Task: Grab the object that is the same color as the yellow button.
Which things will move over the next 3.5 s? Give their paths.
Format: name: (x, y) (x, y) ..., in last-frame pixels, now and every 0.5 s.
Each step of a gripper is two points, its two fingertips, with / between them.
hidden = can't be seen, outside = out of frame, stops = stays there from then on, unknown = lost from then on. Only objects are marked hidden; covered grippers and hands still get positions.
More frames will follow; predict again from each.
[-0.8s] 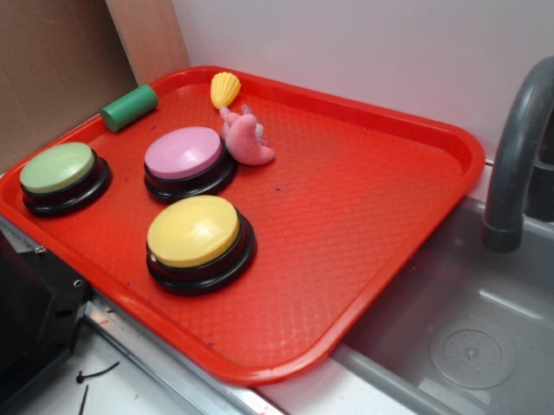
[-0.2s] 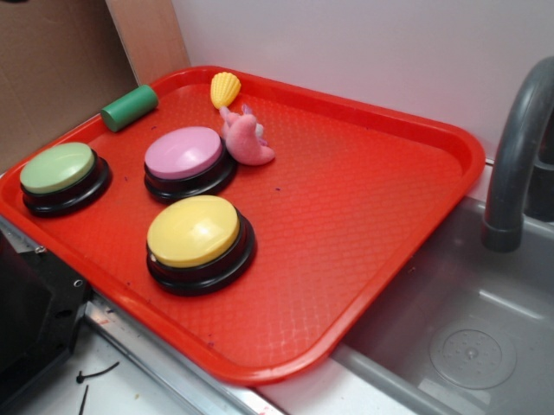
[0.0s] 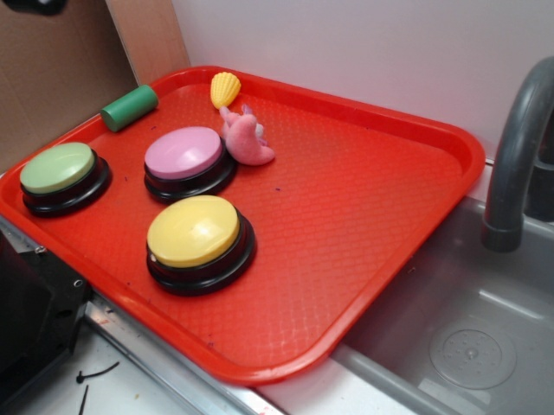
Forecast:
yellow toy seashell: (225, 89) (225, 89) (225, 89) (225, 89) (221, 82) (217, 68) (212, 54) (208, 42)
robot's right gripper: outside/(59, 8) (83, 32)/(147, 33) (143, 59)/(202, 49) (183, 69)/(237, 64) (200, 86)/(250, 87) (210, 92)/(244, 93) (208, 70)/(243, 70) (211, 46)/(251, 46)

